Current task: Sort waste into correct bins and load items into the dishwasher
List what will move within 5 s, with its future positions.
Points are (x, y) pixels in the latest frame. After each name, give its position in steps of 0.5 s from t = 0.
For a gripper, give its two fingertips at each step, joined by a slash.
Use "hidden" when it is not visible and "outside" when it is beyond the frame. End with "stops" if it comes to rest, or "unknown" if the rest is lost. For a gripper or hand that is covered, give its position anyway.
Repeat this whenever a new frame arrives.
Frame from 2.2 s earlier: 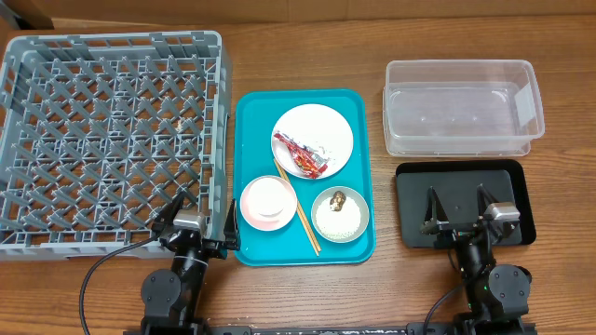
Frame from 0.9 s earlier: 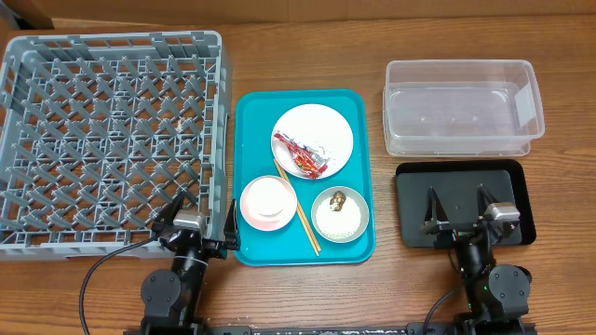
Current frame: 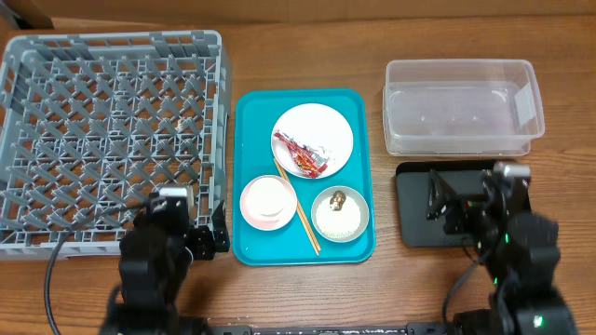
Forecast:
red wrapper: (301, 155) (301, 155) (301, 155) (299, 152) (341, 76) (388, 88) (421, 115) (421, 115) (413, 113) stops
crumpled white napkin: (317, 146) (317, 146) hidden hidden (320, 147) (320, 147) (320, 147) (330, 98) (402, 109) (439, 115) (439, 115)
robot's right gripper: (431, 172)/(480, 172) (389, 132)/(425, 133) (295, 142)/(325, 127) (295, 165)/(310, 157) (321, 111)/(321, 111) (400, 79)/(428, 90) (306, 137)/(334, 128) (326, 134)/(326, 134) (424, 83)/(453, 98) (370, 164)/(403, 164) (298, 232)/(320, 220)

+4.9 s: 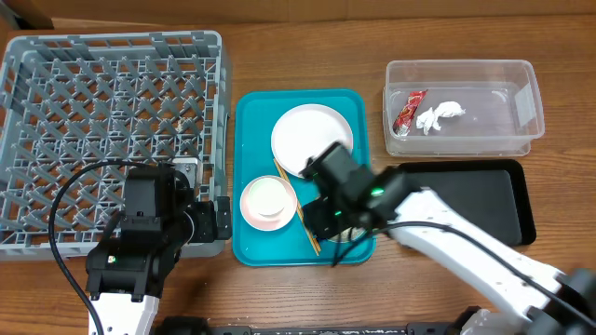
grey bowl: (340, 214) (340, 215) (351, 210) (401, 184) (427, 180) (447, 172) (457, 167) (432, 162) hidden hidden (328, 141)
white rice: (338, 217) (338, 218) (351, 213) (407, 189) (427, 205) (436, 208) (446, 205) stops
robot's right gripper: (306, 226)/(328, 214) (306, 231)/(316, 227) (319, 224)/(319, 224) (389, 166)/(389, 166) (420, 167)/(420, 168) (478, 154)/(478, 154) (472, 160)/(472, 161) (391, 144)/(391, 144) (301, 155)/(303, 154) (289, 159)/(306, 151) (285, 198)/(296, 194)

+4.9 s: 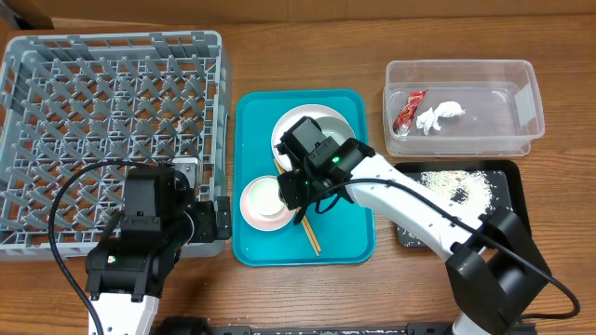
white cup: (268, 198) (274, 200) (285, 152) (290, 147) (295, 142) (281, 141) (193, 160) (124, 178) (137, 194) stops
wooden chopstick: (298, 205) (298, 205) (298, 205) (298, 205) (298, 205) (298, 205) (298, 205) (298, 205) (298, 205) (298, 205) (310, 197)
wooden chopstick: (296, 207) (296, 207) (296, 207) (296, 207) (296, 207) (296, 207) (296, 207) (296, 207) (296, 207) (296, 207) (308, 201)
robot's left gripper: (179, 207)/(228, 206) (179, 207)/(228, 206) (180, 205)/(229, 204) (265, 132)/(291, 161) (293, 120)/(304, 170) (301, 124)/(311, 163) (267, 129)/(284, 142) (105, 194)/(130, 175) (115, 203)/(151, 174) (260, 171)/(303, 181) (289, 207)/(290, 207)
robot's right gripper: (283, 197)/(299, 192) (290, 198)/(293, 197) (307, 150)/(307, 150) (341, 122)/(341, 122) (334, 129)/(334, 129) (320, 141)/(320, 141) (332, 141)/(344, 145) (411, 147)/(432, 152) (412, 150)/(433, 156) (440, 153)/(466, 163) (450, 155)/(477, 166)

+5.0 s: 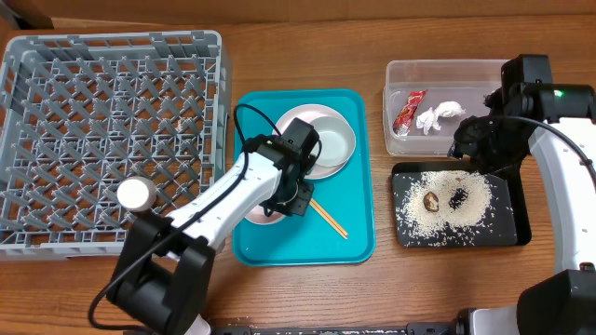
grey bowl: (328, 141) (328, 141) (328, 141) (328, 141) (328, 141) (327, 141) (326, 140) hidden (174, 76) (176, 92) (183, 107)
pink bowl: (264, 197) (201, 104) (173, 124) (158, 149) (153, 151) stops
robot's left gripper: (289, 207)/(290, 207) (203, 117)/(203, 117) (175, 120)/(175, 120) (137, 145)/(142, 128) (203, 113)/(240, 123) (316, 148)/(350, 168) (318, 163)/(321, 165) (299, 110)/(299, 110) (172, 72)/(172, 72) (151, 89)/(151, 89) (99, 108)/(99, 94)
robot's right gripper: (450, 155)/(477, 166) (450, 155)/(477, 166) (450, 155)/(477, 166) (450, 155)/(477, 166) (456, 162)/(485, 173) (479, 160)/(512, 179) stops

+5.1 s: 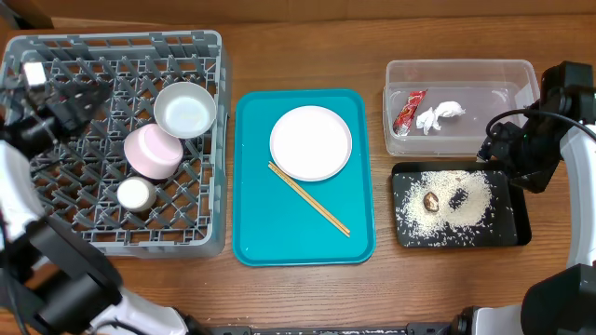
grey bowl: (184, 110) (184, 110) (184, 110) (170, 64) (164, 89) (174, 91) (168, 97) (162, 103) stops
wooden chopstick: (310, 197) (310, 197) (310, 197) (310, 197) (310, 197) (310, 197) (310, 197) (310, 197) (310, 197) (310, 197) (288, 211)
wooden chopstick: (308, 201) (308, 201) (308, 201) (308, 201) (308, 201) (308, 201) (308, 201) (308, 201) (308, 201) (308, 201) (287, 217)
robot's left gripper: (101, 100)/(112, 86) (186, 100)/(230, 102) (207, 109)/(208, 109) (181, 63)/(181, 63) (162, 81)/(162, 81) (170, 81)/(170, 81) (138, 91)/(135, 84) (94, 85)/(115, 69) (273, 135)/(318, 141) (289, 200)/(331, 191) (272, 209)/(285, 204)

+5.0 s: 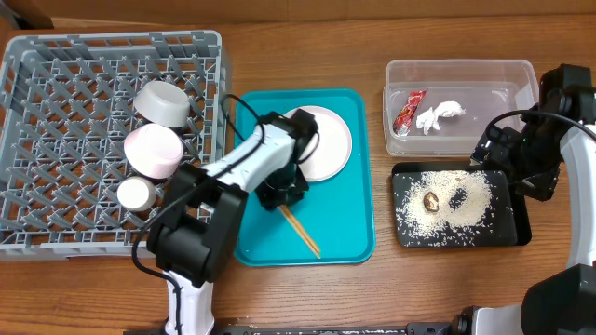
wooden chopstick: (288, 211) (265, 204) (262, 184) hidden hidden hidden hidden hidden hidden hidden hidden
wooden chopstick: (287, 217) (264, 210) (259, 203) (258, 202) (258, 202) (258, 202) (259, 202) (239, 154) (186, 141) hidden hidden
robot's left gripper: (272, 209)/(285, 204) (258, 196)/(259, 195) (257, 170)/(257, 170) (202, 143)/(202, 143) (189, 138)/(225, 138) (249, 194)/(281, 192) (259, 206)/(260, 206) (236, 149)/(236, 149) (189, 138)/(190, 138) (211, 136)/(247, 134) (302, 129)/(339, 143)

